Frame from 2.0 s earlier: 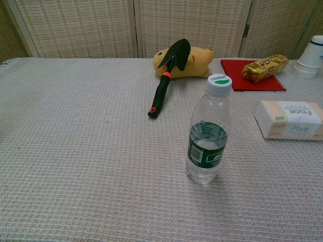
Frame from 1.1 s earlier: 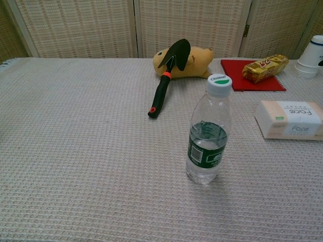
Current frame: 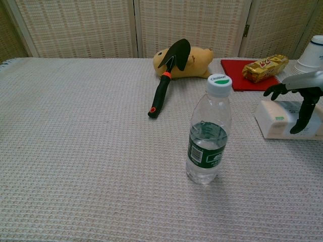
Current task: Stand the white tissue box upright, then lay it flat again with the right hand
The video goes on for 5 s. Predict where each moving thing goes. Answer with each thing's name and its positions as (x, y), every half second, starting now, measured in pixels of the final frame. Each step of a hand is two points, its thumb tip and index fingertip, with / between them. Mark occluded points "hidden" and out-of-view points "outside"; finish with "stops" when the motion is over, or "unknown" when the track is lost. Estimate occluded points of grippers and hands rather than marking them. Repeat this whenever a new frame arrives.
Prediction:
white and peach tissue pack: (293, 120) (294, 121) (290, 115) (266, 94) (258, 89) (255, 98) (262, 103) (269, 104) (275, 105) stops
right robot hand: (291, 132)/(264, 95) (287, 131)/(264, 102) (279, 122)/(263, 95) (258, 93)/(255, 64) (262, 82)/(261, 57) (261, 91)/(260, 66) (269, 97)/(268, 71) (276, 104)/(276, 74) (279, 115)/(282, 79) (287, 106)/(276, 67) (305, 103)/(281, 58)

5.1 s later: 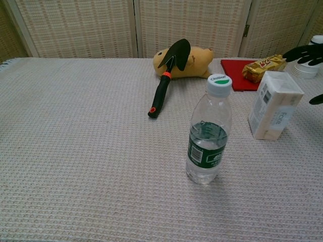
white and peach tissue pack: (275, 105) (275, 105) (275, 105) (275, 105) (275, 105) (273, 102) (260, 79) (250, 73) (243, 96) (247, 103) (257, 111)
right robot hand: (309, 102)/(283, 56) (300, 106)/(276, 65) (291, 102)/(269, 62) (286, 101)/(265, 66) (282, 102)/(262, 74) (280, 97)/(264, 70) (270, 75)/(261, 47) (269, 70)/(263, 43) (260, 96)/(253, 68) (267, 106)/(259, 79) (278, 117)/(266, 92)

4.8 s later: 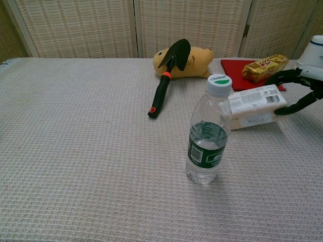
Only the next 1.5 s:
white and peach tissue pack: (254, 107) (261, 114) stops
right robot hand: (275, 112)/(264, 86) (282, 124)/(269, 95) (288, 126)/(270, 86) (296, 121)/(277, 79)

